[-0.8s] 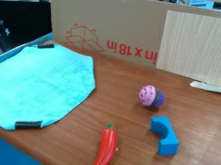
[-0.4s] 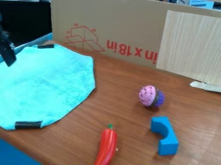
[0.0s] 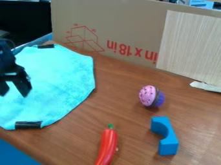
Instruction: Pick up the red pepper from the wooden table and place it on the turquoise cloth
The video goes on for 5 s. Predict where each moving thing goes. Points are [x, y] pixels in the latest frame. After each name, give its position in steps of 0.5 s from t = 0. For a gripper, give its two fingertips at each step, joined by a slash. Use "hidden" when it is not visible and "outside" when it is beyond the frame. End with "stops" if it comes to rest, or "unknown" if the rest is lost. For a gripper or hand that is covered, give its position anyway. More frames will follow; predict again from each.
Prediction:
red pepper: [106, 148] [106, 148] [106, 148] [106, 148] [106, 148] [97, 127] [88, 105] [79, 83] [60, 86] [42, 95] [36, 99]
black robot gripper: [2, 95]/[25, 96] [26, 113]/[55, 114] [49, 127]/[81, 128] [70, 134]/[102, 138] [90, 141]/[124, 148] [85, 120]/[114, 124] [80, 100]/[104, 100] [75, 79]/[94, 75] [61, 81]/[78, 81] [47, 89]/[63, 94] [45, 95]/[56, 100]

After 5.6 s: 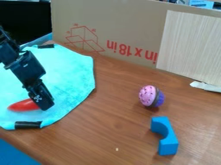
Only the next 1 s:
red pepper: [30, 104] [29, 108] [29, 109]
black robot gripper: [43, 101]/[48, 108] [40, 95]/[49, 110] [35, 84]/[44, 101]

